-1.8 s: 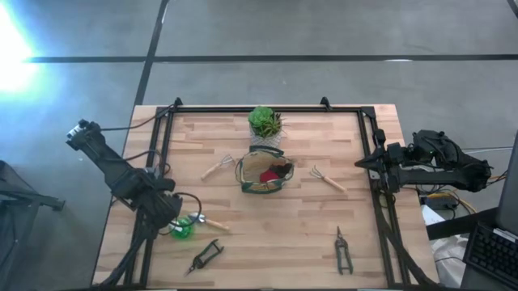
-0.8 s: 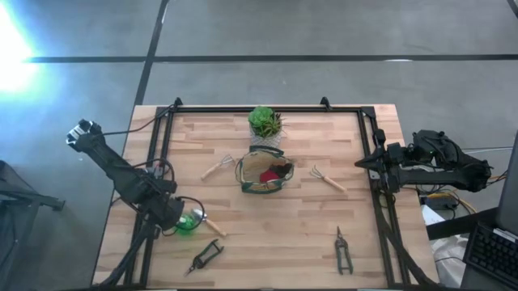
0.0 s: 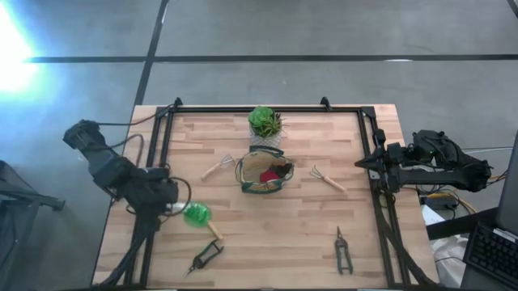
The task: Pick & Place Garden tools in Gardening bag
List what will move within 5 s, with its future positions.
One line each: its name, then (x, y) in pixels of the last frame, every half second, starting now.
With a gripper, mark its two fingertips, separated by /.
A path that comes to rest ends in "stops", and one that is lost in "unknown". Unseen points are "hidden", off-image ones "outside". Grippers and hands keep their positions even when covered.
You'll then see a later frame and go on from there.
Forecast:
green spray bottle: (193, 213) (212, 178) (231, 147) (248, 149) (254, 141) (258, 147) (259, 152) (255, 160) (246, 168) (247, 170) (248, 173)
robot's left gripper: (172, 207)/(171, 210) (186, 176)/(186, 180) (205, 154)/(206, 158) (221, 150)/(221, 154) (229, 140)/(229, 144) (235, 144)/(235, 148) (237, 146)/(236, 149) (235, 155)/(235, 158) (232, 160)/(232, 163) (234, 161)/(234, 164) (235, 167)/(234, 170)

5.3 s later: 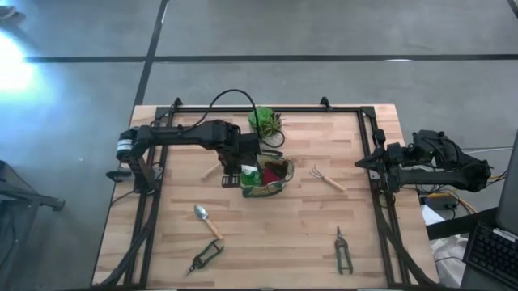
robot's left gripper: (237, 169)/(237, 171) (239, 170)/(239, 173) (240, 169)/(239, 175) (241, 172)/(241, 180) (249, 167)/(248, 177) (247, 152)/(246, 163) (246, 139)/(245, 152) (248, 139)/(247, 152) (234, 148)/(234, 160) (224, 151)/(224, 163) (224, 151)/(224, 163)
robot's right gripper: (354, 165)/(354, 165) (354, 165)/(354, 165) (354, 165)/(354, 165) (354, 165)/(354, 165) (354, 165)/(354, 165) (354, 165)/(354, 165) (354, 165)/(354, 165) (354, 165)/(354, 165) (355, 162)/(355, 162) (353, 147)/(353, 147) (319, 165)/(319, 165)

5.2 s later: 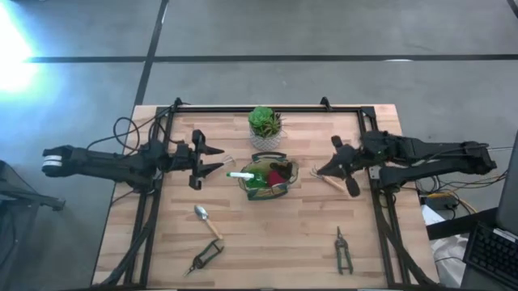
robot's right gripper: (317, 173)/(317, 173) (315, 189)/(315, 189) (325, 212)/(325, 212) (348, 236)/(348, 236) (352, 246)/(352, 245) (352, 251)/(353, 245) (338, 260)/(340, 256) (337, 256)/(341, 252) (335, 257)/(339, 254) (334, 259)/(335, 258) (334, 259)/(334, 259)

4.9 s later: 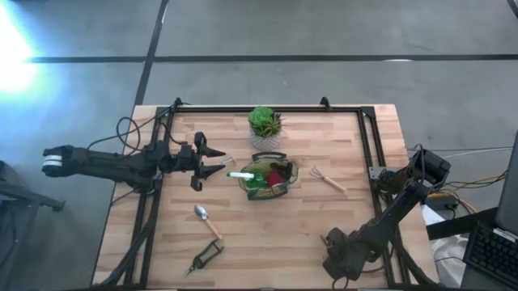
dark green pruning shears: (335, 253) (328, 248) (319, 245) (314, 235) (311, 220) (308, 205) (304, 191) (299, 181) (291, 177) (283, 174) (275, 170)
robot's right gripper: (334, 259)/(334, 259) (327, 256)/(327, 255) (313, 249)/(314, 248) (307, 240)/(307, 239) (306, 218)/(306, 217) (306, 209)/(306, 208) (302, 189)/(302, 188) (297, 184)/(298, 184) (286, 178)/(286, 177) (285, 184)/(285, 183) (279, 180)/(279, 179)

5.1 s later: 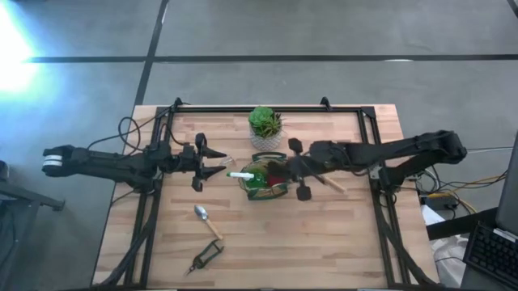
robot's right gripper: (274, 175)/(274, 174) (265, 174)/(265, 174) (268, 171)/(268, 170) (270, 174)/(270, 173) (273, 176)/(273, 176) (272, 182)/(272, 182) (273, 181)/(273, 176) (279, 174)/(278, 167) (301, 167)/(300, 161) (300, 175)/(300, 170) (301, 175)/(300, 171)

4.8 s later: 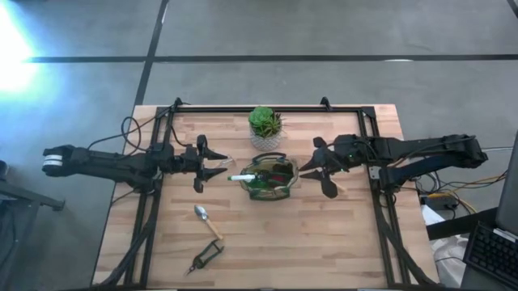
robot's left gripper: (228, 158)/(228, 169) (228, 158)/(228, 169) (228, 158)/(228, 169) (228, 158)/(228, 169) (228, 158)/(228, 169) (228, 158)/(228, 169) (228, 158)/(228, 169) (228, 161)/(226, 171) (220, 183)/(219, 193) (217, 212)/(218, 220) (212, 237)/(214, 243)
robot's right gripper: (300, 176)/(299, 171) (300, 174)/(299, 171) (301, 174)/(300, 171) (310, 176)/(310, 173) (303, 176)/(303, 172) (317, 172)/(318, 169) (321, 172)/(323, 166) stops

